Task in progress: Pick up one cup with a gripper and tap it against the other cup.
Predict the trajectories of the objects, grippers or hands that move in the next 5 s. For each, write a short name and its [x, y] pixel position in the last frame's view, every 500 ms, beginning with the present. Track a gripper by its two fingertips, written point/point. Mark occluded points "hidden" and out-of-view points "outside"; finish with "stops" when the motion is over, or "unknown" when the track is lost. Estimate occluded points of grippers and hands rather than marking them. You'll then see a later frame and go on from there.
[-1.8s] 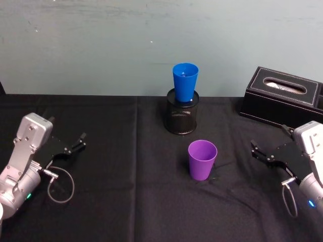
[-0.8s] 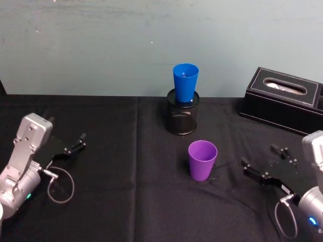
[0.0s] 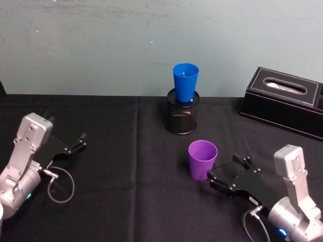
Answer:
purple plastic cup: [202, 159] [202, 159] [202, 159] [202, 159] [202, 159] [202, 157] [202, 155] [204, 135] [206, 115] [206, 100] [204, 95]
robot's right gripper: [208, 174]/[233, 158] [198, 171]/[222, 155] [191, 168]/[214, 151] [188, 163]/[211, 146] [188, 162]/[209, 147] [190, 161]/[208, 148] [191, 156]/[208, 144] [196, 131]/[214, 119] [196, 107]/[215, 97] [196, 99]/[214, 90] [192, 94]/[210, 84]

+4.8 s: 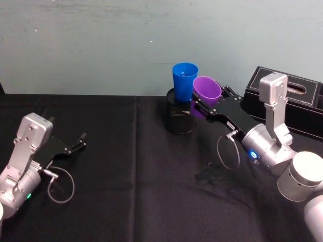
purple plastic cup: [205, 97] [201, 93] [198, 90] [197, 87] [198, 85] [199, 85] [202, 91] [207, 100] stops
robot's right gripper: [193, 96]/[212, 86] [189, 92]/[208, 83] [186, 90]/[205, 80] [186, 87]/[204, 77] [186, 84]/[204, 74] [186, 85]/[204, 75] [192, 90]/[210, 79] [195, 100]/[214, 89] stops

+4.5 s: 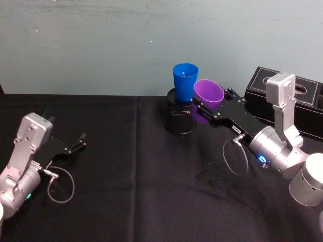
purple plastic cup: [207, 100] [207, 101] [207, 101] [207, 101] [207, 117] [207, 134] [205, 142] [203, 150] [202, 155] stops
robot's right gripper: [195, 100]/[214, 89] [195, 100]/[214, 89] [195, 100]/[214, 89] [195, 101]/[214, 90] [195, 116]/[213, 103] [195, 134]/[213, 122] [194, 146]/[211, 134] [192, 154]/[208, 143] stops

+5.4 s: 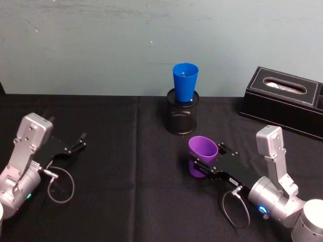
robot's right gripper: [191, 156]/[208, 145] [191, 156]/[208, 145] [191, 157]/[208, 144] [189, 159]/[211, 143] [189, 159]/[211, 143] [189, 159]/[211, 143] [187, 154]/[210, 138] [190, 145]/[214, 128] [190, 145]/[214, 128] [190, 145]/[214, 128] [211, 134]/[236, 122]

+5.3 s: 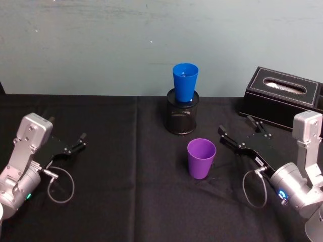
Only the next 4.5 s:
robot's right gripper: [220, 130]/[246, 120] [227, 132]/[255, 123] [230, 141]/[257, 133] stops

